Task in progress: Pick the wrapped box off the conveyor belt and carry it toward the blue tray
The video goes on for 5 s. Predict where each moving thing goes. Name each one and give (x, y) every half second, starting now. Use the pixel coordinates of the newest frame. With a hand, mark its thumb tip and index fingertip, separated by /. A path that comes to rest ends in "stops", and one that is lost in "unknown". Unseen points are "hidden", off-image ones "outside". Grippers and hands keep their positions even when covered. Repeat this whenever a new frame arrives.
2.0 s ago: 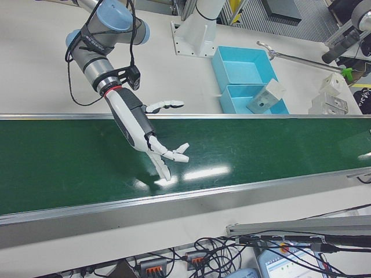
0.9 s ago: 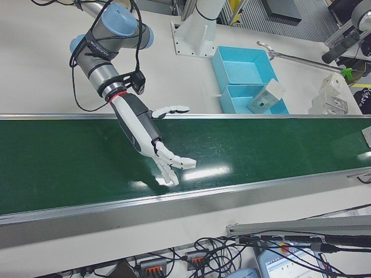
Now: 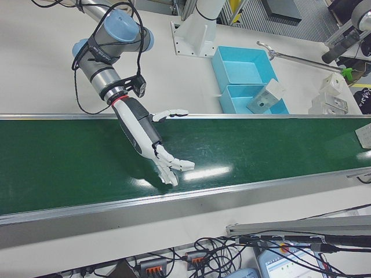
white plastic-wrapped box: (365, 136) (363, 136) (361, 135) (358, 134) (357, 134) (354, 133) (352, 133) (349, 133) (345, 133) (342, 133) (336, 133)
white five-fingered robot hand: (188, 112)/(194, 166) (189, 111)/(196, 165) (182, 102)/(190, 153) (179, 100)/(188, 149) (178, 101)/(186, 147) (179, 102)/(187, 146) (183, 105)/(192, 144) (188, 107)/(199, 141) (193, 108)/(207, 137) (198, 110)/(215, 132) (217, 108)/(233, 138)

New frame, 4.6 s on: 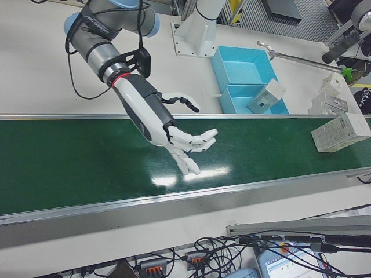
white plastic-wrapped box: (341, 133) (335, 133) (330, 133) (324, 133) (319, 134) (313, 134) (307, 134) (300, 134) (293, 134) (286, 134) (279, 134)
white five-fingered robot hand: (199, 110)/(217, 131) (221, 108)/(237, 139) (244, 105)/(256, 147) (252, 104)/(264, 150) (251, 103)/(264, 148) (250, 103)/(263, 147) (249, 103)/(262, 147) (247, 104)/(259, 148) (245, 105)/(257, 148) (245, 108)/(256, 148) (244, 111)/(254, 148)

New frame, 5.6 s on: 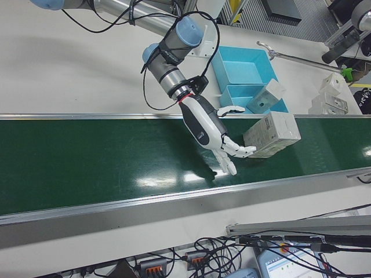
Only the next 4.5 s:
white plastic-wrapped box: (272, 134) (265, 134) (258, 133) (252, 133) (256, 131) (260, 118) (264, 96) (269, 75) (264, 75) (255, 91)
white five-fingered robot hand: (245, 109)/(256, 149) (244, 111)/(257, 149) (243, 112)/(259, 150) (243, 113)/(260, 150) (246, 113)/(268, 143) (251, 101)/(274, 126) (257, 80)/(278, 103) (263, 59)/(283, 80) (271, 51)/(291, 76) (281, 51)/(301, 85)

